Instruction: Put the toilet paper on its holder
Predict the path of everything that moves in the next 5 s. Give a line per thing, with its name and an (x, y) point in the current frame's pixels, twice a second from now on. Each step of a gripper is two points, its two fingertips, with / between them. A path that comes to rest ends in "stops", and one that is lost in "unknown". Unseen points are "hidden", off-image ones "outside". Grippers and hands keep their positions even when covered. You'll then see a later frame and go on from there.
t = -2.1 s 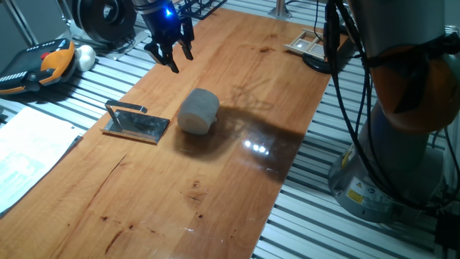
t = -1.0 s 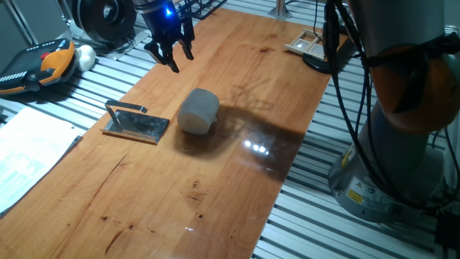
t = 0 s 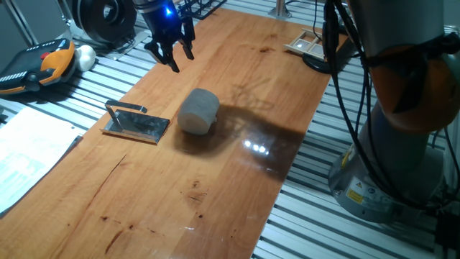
gripper: (178, 69)/(191, 58) (178, 69)/(190, 58) (173, 71)/(185, 61) (163, 72)/(185, 56) (161, 73)/(183, 61) (162, 70)/(185, 62) (167, 73)/(192, 68) (167, 73)/(198, 70) (169, 78)/(200, 77) (175, 88)/(206, 88) (179, 94)/(209, 96)

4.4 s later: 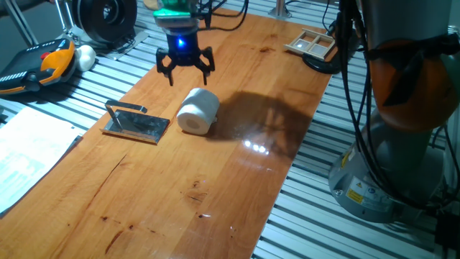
gripper: (174, 86)/(205, 86) (178, 93)/(209, 94) (181, 96)/(211, 99) (181, 100)/(203, 98) (180, 95)/(196, 92) (181, 96)/(197, 92) (180, 95)/(199, 90) (177, 95)/(200, 84) (174, 94)/(200, 80) stops

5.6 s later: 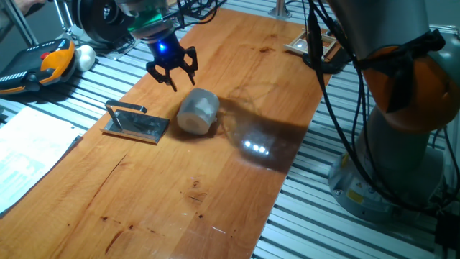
gripper: (176, 89)/(192, 83) (172, 90)/(195, 80) (167, 86)/(197, 80) (168, 86)/(198, 85) (172, 91)/(202, 92) (175, 96)/(205, 98) (180, 101)/(209, 105) (182, 103)/(211, 109) (182, 106)/(210, 113) (184, 108)/(206, 113) (179, 106)/(201, 109)

